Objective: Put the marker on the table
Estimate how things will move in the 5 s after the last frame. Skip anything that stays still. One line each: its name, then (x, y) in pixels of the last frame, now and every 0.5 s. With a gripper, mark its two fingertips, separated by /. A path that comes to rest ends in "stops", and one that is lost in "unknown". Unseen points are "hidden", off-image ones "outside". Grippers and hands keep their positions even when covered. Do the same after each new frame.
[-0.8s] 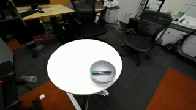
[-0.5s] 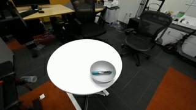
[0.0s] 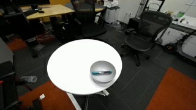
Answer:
gripper: (36, 44)/(25, 28) (53, 38)/(46, 25) (73, 46)/(69, 34) (86, 54)/(83, 43) (96, 62)/(92, 51) (102, 69)/(98, 58) (105, 74)/(102, 63) (105, 76)/(102, 66) (104, 76)/(102, 69) (104, 74)/(104, 72) (105, 72)/(105, 70)

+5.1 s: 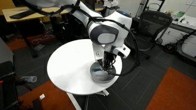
teal-capped marker: (103, 69) (98, 62) (86, 59) (83, 63) (79, 68) (78, 71) (79, 73) (81, 77) (80, 75) (80, 78) (80, 77)
gripper: (106, 71)/(105, 69) (102, 63)/(101, 61) (88, 60)/(87, 58) (77, 65)/(77, 63) (76, 69)/(75, 67) (81, 71)/(80, 70) (82, 73)/(81, 71) (83, 73)/(80, 67) (80, 67)/(77, 59) (71, 59)/(69, 51) (64, 55)/(63, 47)

